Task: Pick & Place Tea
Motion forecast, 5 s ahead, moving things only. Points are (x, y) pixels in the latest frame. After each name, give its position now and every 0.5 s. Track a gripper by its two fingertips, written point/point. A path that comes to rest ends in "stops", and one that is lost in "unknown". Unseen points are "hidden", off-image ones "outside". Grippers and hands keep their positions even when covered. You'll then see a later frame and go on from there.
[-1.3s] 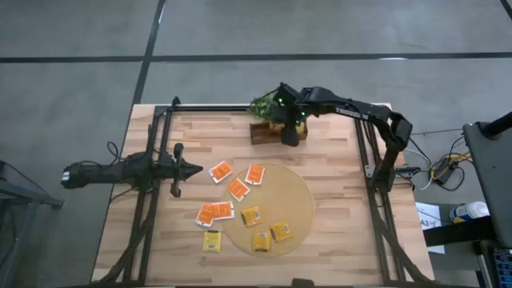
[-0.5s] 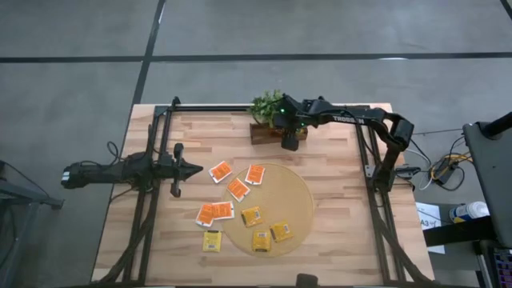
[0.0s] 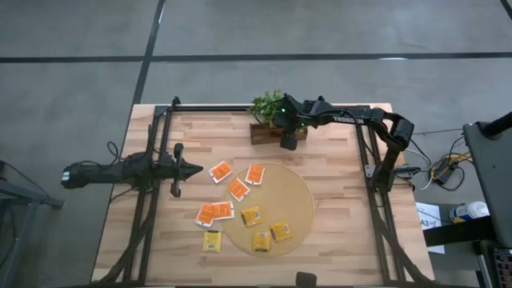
robot's right gripper: (281, 134)/(282, 126) (282, 133)/(282, 132) (282, 129)/(282, 129) (286, 123)/(286, 123) (286, 124)/(286, 124) (283, 123)/(283, 123) (284, 126)/(284, 126) (283, 127)/(283, 127) (280, 127)/(280, 127) (279, 128)/(279, 124) (280, 123)/(280, 117)

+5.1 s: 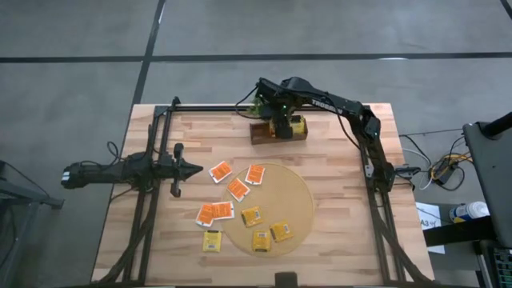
robot's right gripper: (278, 126)/(278, 120) (277, 139)/(277, 139) (280, 149)/(280, 149) (278, 139)/(278, 139) (276, 128)/(276, 128) (279, 129)/(279, 129) (277, 134)/(277, 134) (276, 140)/(275, 134) (276, 139)/(276, 132) (280, 141)/(279, 134) (281, 142)/(281, 138)

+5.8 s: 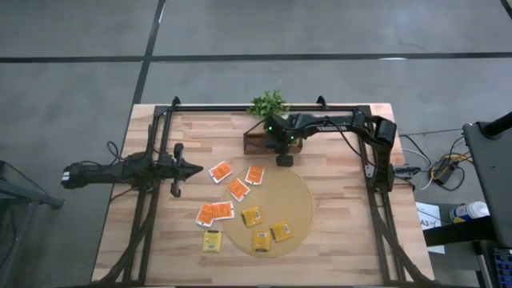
robot's right gripper: (275, 151)/(275, 150) (273, 156)/(273, 155) (273, 158)/(273, 154) (267, 156)/(266, 150) (263, 186)/(261, 179) (268, 214)/(266, 206) (283, 235)/(280, 227) (279, 240)/(274, 231) (277, 240)/(272, 229) (279, 234)/(276, 229) (274, 231)/(274, 231)

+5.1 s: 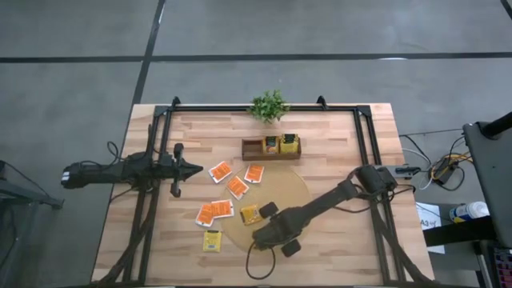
robot's left gripper: (203, 170)/(203, 170) (203, 170)/(203, 170) (203, 170)/(203, 170) (203, 170)/(203, 170) (203, 170)/(203, 170) (203, 170)/(203, 170) (188, 156)/(188, 156) (159, 140)/(159, 140) (185, 128)/(185, 129) (214, 127)/(212, 138) (238, 134)/(236, 145)
robot's right gripper: (275, 230)/(275, 230) (269, 214)/(269, 214) (269, 177)/(269, 177) (266, 153)/(266, 153) (269, 149)/(269, 149) (270, 147)/(270, 147) (272, 145)/(272, 145) (270, 143)/(270, 143) (269, 143)/(269, 143) (273, 140)/(273, 140) (272, 138)/(272, 138)

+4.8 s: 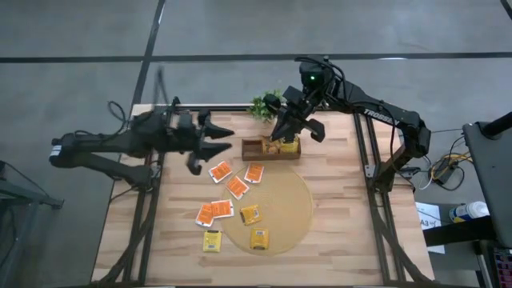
golden tea packet: (272, 146) (273, 146) (275, 146) (275, 146) (275, 146) (275, 146) (274, 146) (273, 143) (276, 139) (281, 141) (272, 142)
robot's left gripper: (233, 132)/(231, 143) (247, 134)/(245, 146) (255, 130)/(253, 142) (260, 131)/(258, 142) (264, 132)/(262, 144) (264, 137)/(263, 141) (266, 140)/(266, 140) (263, 138)/(263, 138) (267, 128)/(267, 128) (276, 133)/(276, 133) (268, 134)/(268, 134)
robot's right gripper: (272, 138)/(272, 138) (272, 138)/(272, 138) (275, 140)/(275, 140) (275, 141)/(275, 141) (275, 141)/(275, 141) (275, 141)/(274, 141) (274, 140)/(274, 140) (282, 136)/(276, 132) (305, 128)/(293, 120) (306, 129)/(297, 123) (304, 131)/(296, 126)

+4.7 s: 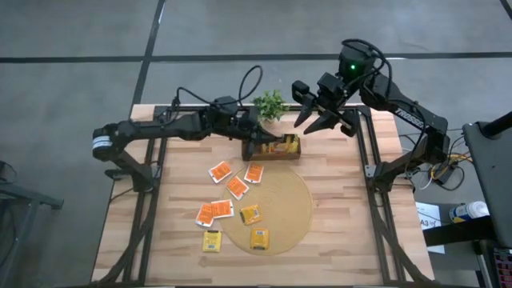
golden tea packet: (278, 144) (268, 140) (269, 141) (270, 144) stops
robot's left gripper: (275, 137)/(275, 137) (263, 131)/(263, 131) (263, 132)/(263, 132) (267, 138)/(267, 138) (268, 138)/(268, 138) (268, 137)/(268, 137) (267, 133)/(268, 136) (272, 129)/(273, 131) (261, 139)/(261, 139) (245, 155)/(245, 155) (233, 167)/(233, 167)
robot's right gripper: (304, 131)/(296, 126) (304, 132)/(296, 126) (303, 132)/(296, 126) (303, 131)/(296, 127) (302, 131)/(297, 127) (302, 131)/(297, 128) (301, 130)/(298, 128) (302, 130)/(298, 128) (300, 134)/(296, 131) (296, 156)/(292, 154) (280, 188)/(278, 184)

